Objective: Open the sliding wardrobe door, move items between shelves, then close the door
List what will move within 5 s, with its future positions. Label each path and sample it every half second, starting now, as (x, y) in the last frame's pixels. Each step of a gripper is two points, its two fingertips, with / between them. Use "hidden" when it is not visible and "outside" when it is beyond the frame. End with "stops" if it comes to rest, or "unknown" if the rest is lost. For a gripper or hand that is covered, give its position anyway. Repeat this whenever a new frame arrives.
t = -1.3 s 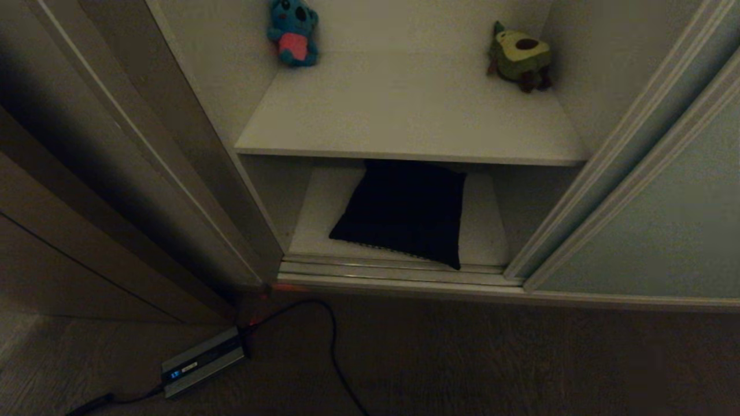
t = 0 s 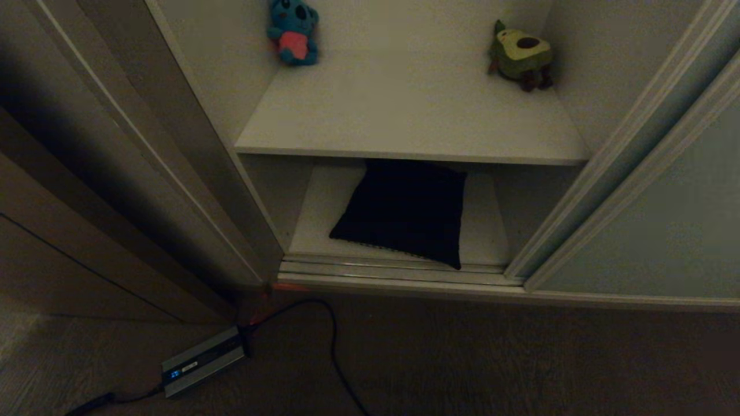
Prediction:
frosted glass sliding wardrobe door: (668, 216) (668, 216) (668, 216) (668, 216) (668, 216) (668, 216) (668, 216) (668, 216) (668, 216) (668, 215) (659, 194)
robot's right gripper: outside outside outside outside (730, 146)/(731, 147) (717, 148)/(718, 149) (720, 151)/(721, 152) (708, 149)/(709, 150) (696, 146)/(697, 146) (686, 145)/(687, 145) (650, 147)/(651, 148)

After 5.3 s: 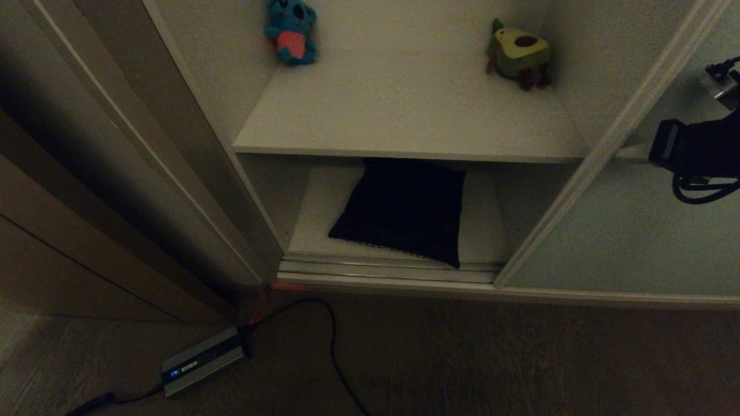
frosted glass sliding wardrobe door: (654, 183) (634, 168) (614, 157) (597, 151) (590, 148) (585, 147) stops
robot's right gripper: (618, 144)/(619, 144) (567, 157)/(568, 157) (576, 173)/(577, 173) (623, 218)/(623, 218) (684, 210)/(685, 210) (681, 202)/(682, 202) (605, 96)/(606, 96) (513, 73)/(514, 73) (484, 83)/(485, 83) (465, 93)/(466, 93) (449, 95)/(450, 95)

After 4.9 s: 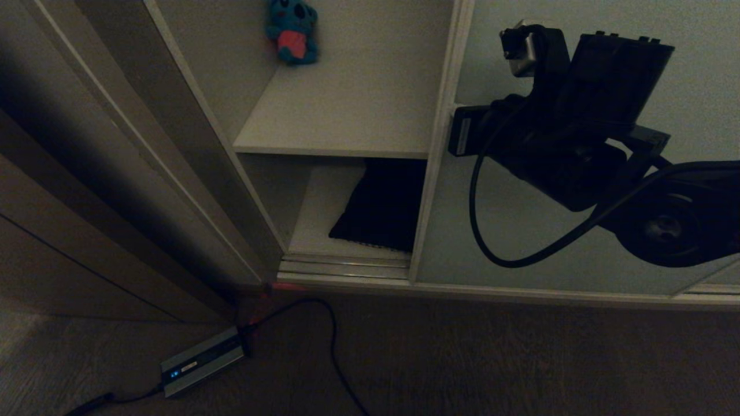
frosted glass sliding wardrobe door: (583, 147) (567, 143) (549, 141) (539, 139) (531, 138) stops
robot's right gripper: (452, 96)/(453, 96) (406, 100)/(407, 100) (363, 118)/(364, 117) (520, 87)/(521, 87) outside outside stops

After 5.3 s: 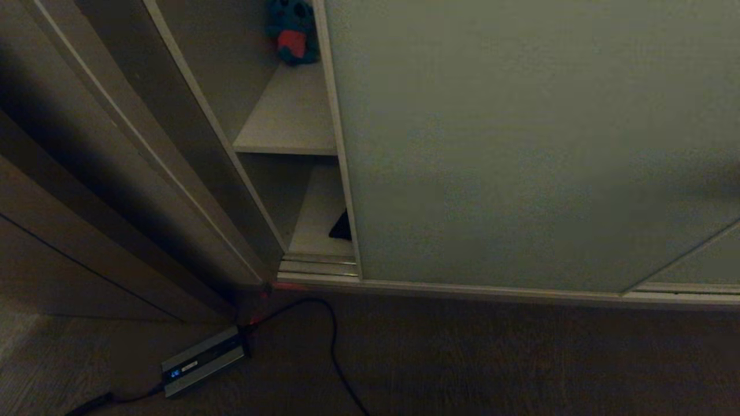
frosted glass sliding wardrobe door: (531, 138) (531, 138) (531, 138) (529, 137) (523, 136) (506, 132) (480, 127) (458, 124) (444, 122) stops
robot's right gripper: outside outside outside outside outside outside outside outside outside (713, 161)/(714, 162) (712, 170)/(712, 171)

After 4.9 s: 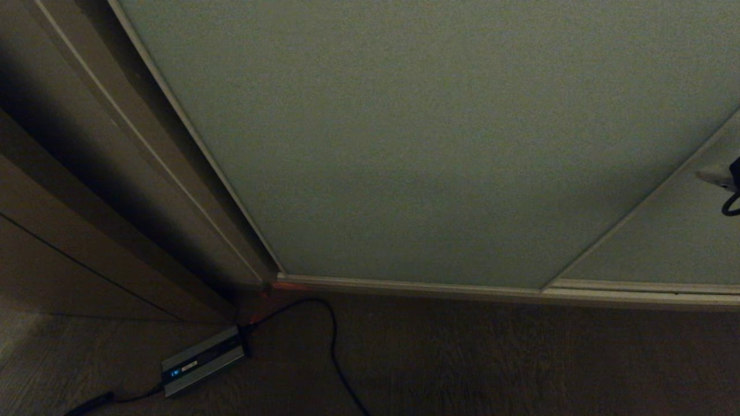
robot's right gripper: (711, 163)/(712, 164) (729, 199)/(729, 200) outside outside outside outside stops

